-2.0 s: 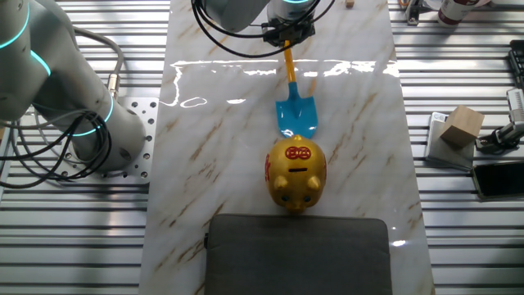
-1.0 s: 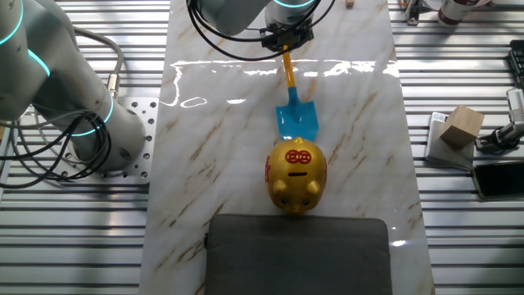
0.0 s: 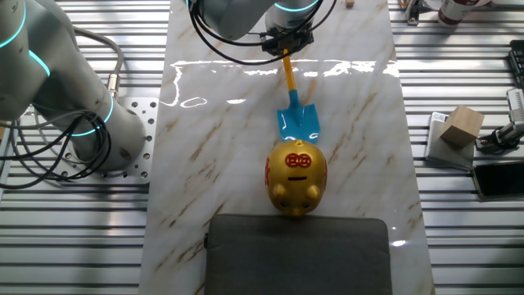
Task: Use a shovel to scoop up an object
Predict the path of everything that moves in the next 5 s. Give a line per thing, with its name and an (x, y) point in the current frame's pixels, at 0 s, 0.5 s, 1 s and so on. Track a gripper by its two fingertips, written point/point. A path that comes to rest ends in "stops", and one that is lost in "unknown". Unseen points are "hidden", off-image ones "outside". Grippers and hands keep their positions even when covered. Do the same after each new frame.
blue and yellow toy shovel: (292, 88) (292, 90) (292, 90) (292, 88) (292, 86) (291, 82) (288, 77) (283, 71) (277, 67) (270, 67) (266, 69)
gripper: (281, 55)/(287, 54) (281, 57)/(286, 56) (281, 57)/(286, 56) (280, 57)/(286, 56) (281, 54)/(286, 53) (282, 48)/(288, 47) (281, 41)/(286, 41) (278, 35)/(284, 35) (275, 31)/(281, 31) (267, 33)/(272, 33) (263, 35)/(269, 35)

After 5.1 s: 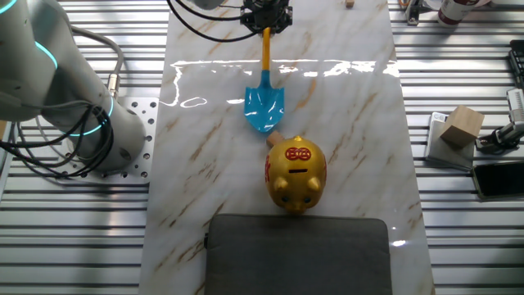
blue and yellow toy shovel: (265, 69) (263, 72) (266, 75) (277, 77) (272, 76) (269, 76) (269, 78) (270, 81) (277, 79) stops
gripper: (263, 36)/(269, 36) (261, 39)/(266, 39) (261, 42)/(267, 41) (271, 45)/(276, 44) (268, 42)/(273, 42) (263, 43)/(269, 43) (263, 45)/(268, 45) (264, 48)/(270, 48) (270, 46)/(276, 45) (272, 43)/(278, 43) (276, 43)/(281, 43)

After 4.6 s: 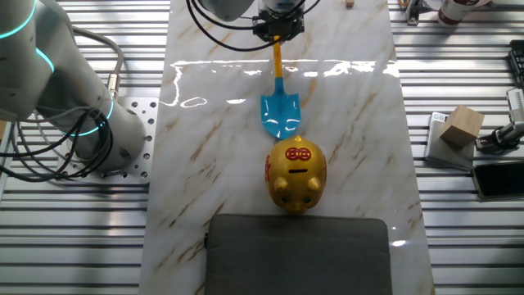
blue and yellow toy shovel: (278, 76) (280, 77) (282, 78) (284, 79) (284, 78) (284, 78) (284, 79) (284, 80) (284, 82) stops

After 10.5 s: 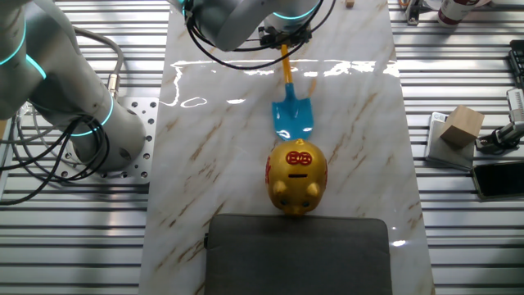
blue and yellow toy shovel: (289, 81) (282, 82) (281, 83) (282, 83) (283, 84) (283, 88) (283, 92) (284, 94) (282, 88) (286, 78) (294, 72)
small wooden cube: hidden hidden hidden hidden hidden hidden (291, 141) (291, 138) (287, 133) (288, 120) (297, 112)
gripper: (278, 47)/(284, 46) (273, 47)/(278, 47) (272, 49)/(278, 48) (274, 48)/(279, 48) (274, 49)/(279, 48) (273, 52)/(278, 51) (272, 56)/(277, 55) (272, 59)/(278, 58) (274, 54)/(279, 54) (279, 46)/(285, 45) (291, 41)/(297, 40)

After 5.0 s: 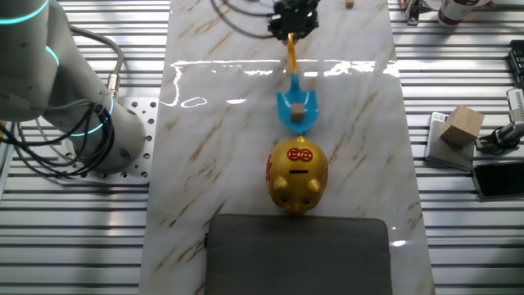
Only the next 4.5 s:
blue and yellow toy shovel: (294, 72) (316, 63) (337, 62) (344, 65) (349, 67) (351, 70) (349, 72) stops
small wooden cube: (297, 112) (325, 100) (354, 96) (365, 97) (375, 99) (378, 102) (375, 106) stops
gripper: (294, 39)/(300, 38) (308, 36)/(313, 35) (321, 40)/(326, 38) (328, 44)/(332, 42) (329, 49)/(333, 47) (328, 53)/(332, 51) (327, 55)/(332, 53) (326, 54)/(333, 51) (317, 49)/(341, 39) (311, 57)/(337, 49)

